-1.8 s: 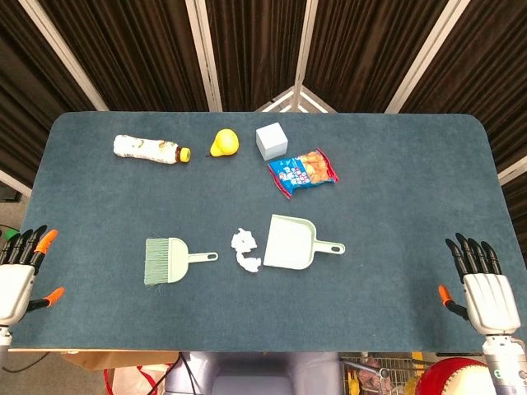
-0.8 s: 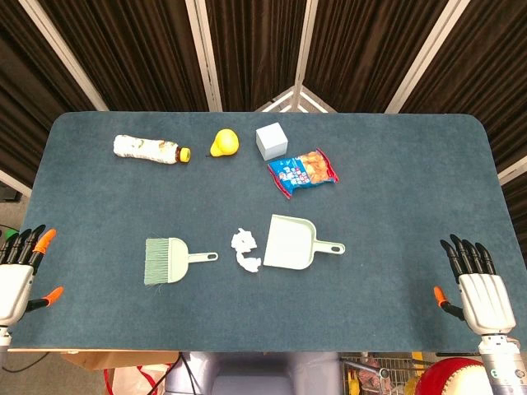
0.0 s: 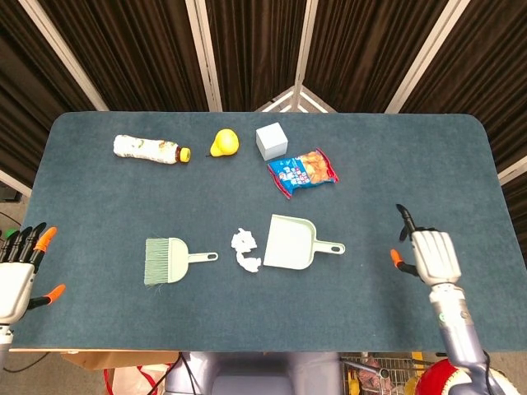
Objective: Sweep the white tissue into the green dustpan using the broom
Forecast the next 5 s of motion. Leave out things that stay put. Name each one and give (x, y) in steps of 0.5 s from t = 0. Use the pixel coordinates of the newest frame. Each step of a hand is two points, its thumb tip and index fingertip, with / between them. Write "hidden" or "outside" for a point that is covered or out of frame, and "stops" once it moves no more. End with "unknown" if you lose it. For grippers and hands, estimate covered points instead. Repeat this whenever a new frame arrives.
green dustpan: (296, 243) (296, 243) (296, 243) (295, 243) (295, 245) (301, 246) (311, 246) (313, 247) (316, 247) stops
left robot hand: (64, 286)/(56, 228) (67, 285)/(59, 228) (67, 285)/(60, 227) (68, 284)/(60, 227) (68, 284)/(60, 226) (69, 284)/(61, 227) (72, 284)/(65, 226) (89, 256)/(87, 210) (130, 246)/(132, 218) (170, 256)/(173, 234) (190, 262)/(193, 240)
right robot hand: (392, 250)/(398, 205) (356, 251)/(354, 223) (352, 254)/(350, 231) (340, 259)/(338, 238) (326, 262)/(325, 243) (331, 259)/(331, 243) (343, 255)/(340, 240) (346, 255)/(343, 240) stops

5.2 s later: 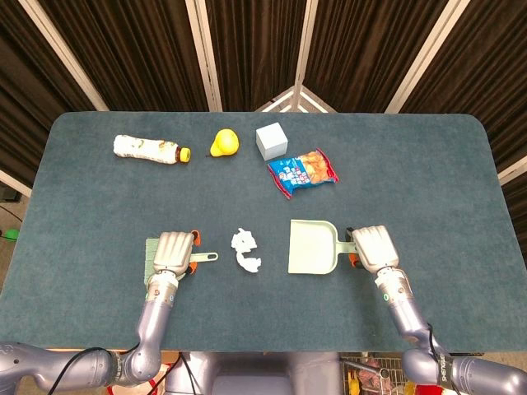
green hand broom: (174, 260) (174, 259) (186, 250) (209, 242) (241, 241) (265, 245) (301, 240) (281, 230) (254, 222) (262, 228) (289, 237)
green dustpan: (319, 247) (319, 248) (319, 248) (317, 250) (317, 252) (317, 252) (322, 252) (317, 251) (307, 248) (307, 248) (312, 251)
crumpled white tissue: (245, 251) (245, 251) (245, 251) (245, 251) (245, 251) hidden hidden hidden (277, 246) (279, 247) (286, 251)
left robot hand: (194, 263)/(198, 243) (194, 263)/(196, 248) (201, 254)/(203, 240) (220, 248)/(222, 234) (249, 249)/(250, 235) (275, 251)/(276, 238) (311, 248)/(313, 234) (289, 239)/(291, 224) (260, 229)/(263, 215) (270, 235)/(272, 221) (298, 244)/(300, 231)
right robot hand: (350, 254)/(348, 240) (351, 256)/(348, 241) (351, 255)/(348, 241) (349, 256)/(345, 241) (348, 256)/(344, 242) (348, 257)/(344, 242) (354, 257)/(349, 242) (349, 255)/(344, 241) (339, 252)/(334, 237) (339, 252)/(334, 237) (344, 255)/(339, 240)

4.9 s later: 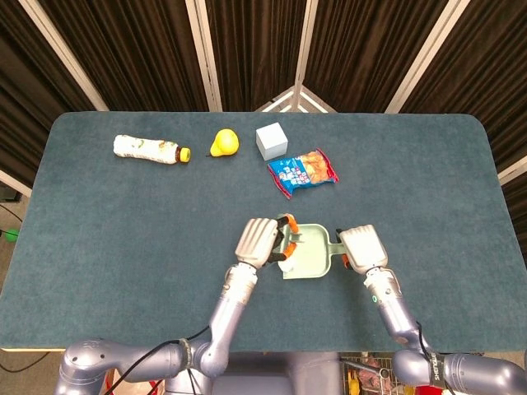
green hand broom: (285, 238) (306, 235) (286, 221) (257, 222) (263, 235) (282, 248) (296, 243) (289, 235) (278, 221) (251, 206) (207, 197)
crumpled white tissue: (284, 250) (295, 255) (294, 254) (287, 256) (285, 259) (287, 259) (298, 261) stops
left robot hand: (295, 244)/(296, 231) (312, 244)/(314, 230) (287, 229)/(289, 215) (259, 229)/(261, 216) (268, 242)/(269, 229) (289, 254)/(291, 242) (301, 250)/(303, 237) (293, 242)/(294, 228) (280, 228)/(280, 214) (254, 212)/(254, 198) (207, 208)/(207, 194)
right robot hand: (343, 255)/(338, 240) (346, 255)/(341, 240) (348, 258)/(343, 242) (340, 262)/(336, 246) (338, 261)/(333, 246) (338, 261)/(333, 246) (339, 262)/(333, 246) (341, 261)/(336, 246) (344, 262)/(339, 244) (351, 262)/(339, 224) (360, 257)/(348, 218)

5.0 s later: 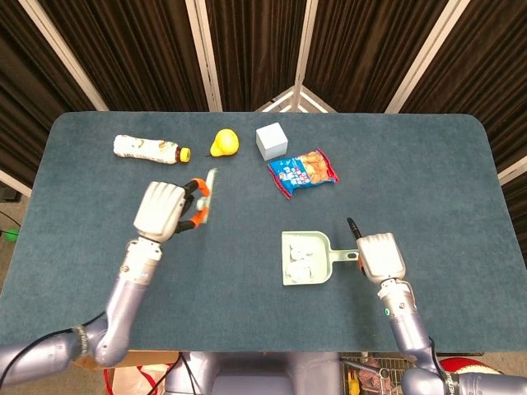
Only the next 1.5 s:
green hand broom: (207, 197) (161, 211) (153, 218) (149, 221)
left robot hand: (207, 208)/(207, 194) (148, 230)/(160, 179) (126, 244)/(127, 188) (90, 277)/(85, 218)
right robot hand: (360, 257)/(348, 218) (364, 253)/(355, 215) (389, 249)/(387, 204) (435, 267)/(445, 219)

